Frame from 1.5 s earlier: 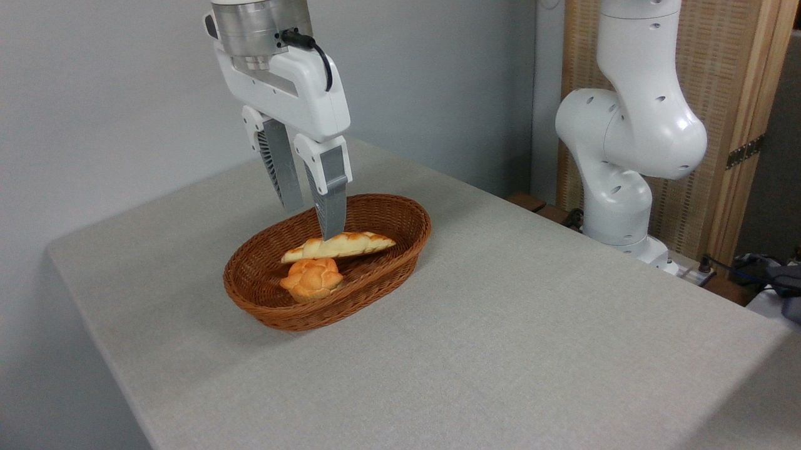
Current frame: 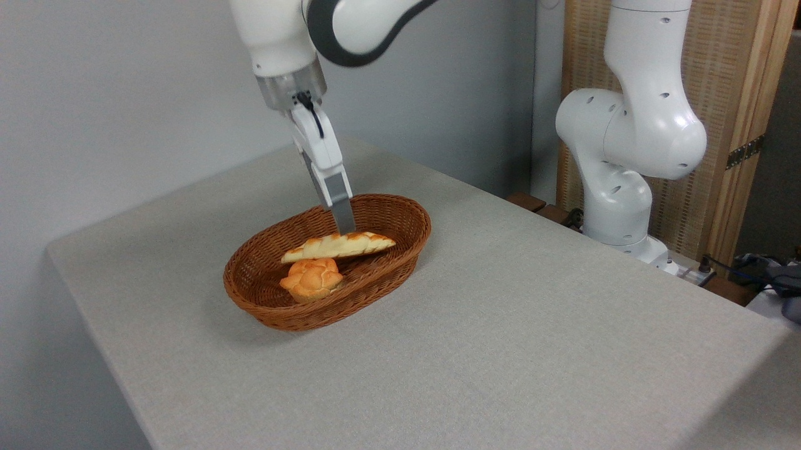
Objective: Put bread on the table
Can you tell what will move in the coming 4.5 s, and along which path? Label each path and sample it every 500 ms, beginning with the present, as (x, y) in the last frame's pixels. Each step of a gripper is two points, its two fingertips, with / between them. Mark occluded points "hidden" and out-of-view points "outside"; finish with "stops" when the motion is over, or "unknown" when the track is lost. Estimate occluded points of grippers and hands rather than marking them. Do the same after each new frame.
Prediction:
long braided bread loaf: (338, 246) (338, 246) (338, 246) (338, 246) (339, 222) (310, 291) (310, 336) (333, 364) (335, 386) (335, 386)
robot gripper: (347, 234)/(332, 207) (347, 252)/(334, 225) (348, 271)/(337, 243) (347, 265)/(340, 250) (344, 234)/(338, 221) (323, 299)/(308, 285) (324, 345)/(309, 330) (342, 370)/(313, 340) (338, 333)/(302, 301) (323, 243)/(283, 216)

